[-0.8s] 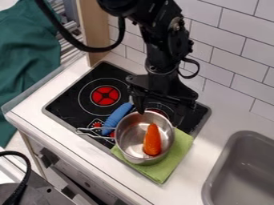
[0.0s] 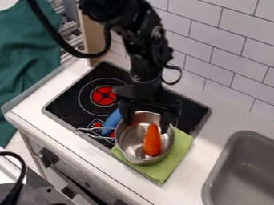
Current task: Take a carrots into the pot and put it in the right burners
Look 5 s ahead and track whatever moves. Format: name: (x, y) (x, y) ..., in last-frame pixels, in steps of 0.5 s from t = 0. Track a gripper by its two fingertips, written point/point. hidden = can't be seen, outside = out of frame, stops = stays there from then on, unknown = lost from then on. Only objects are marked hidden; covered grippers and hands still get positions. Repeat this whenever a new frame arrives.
orange toy carrot: (152, 140) (150, 139) (145, 135) (148, 113) (172, 103) (193, 108) (197, 106) (198, 107) (197, 106) (189, 107) (179, 116)
black robot gripper: (128, 124)/(164, 133) (125, 131)/(158, 138) (134, 132)/(153, 135) (137, 108)/(156, 112) (162, 99)/(181, 103) (184, 104)/(203, 109) (189, 102)/(207, 107) (191, 103)/(208, 108) (190, 102)/(206, 107) (183, 100)/(203, 106) (176, 101)/(205, 110)

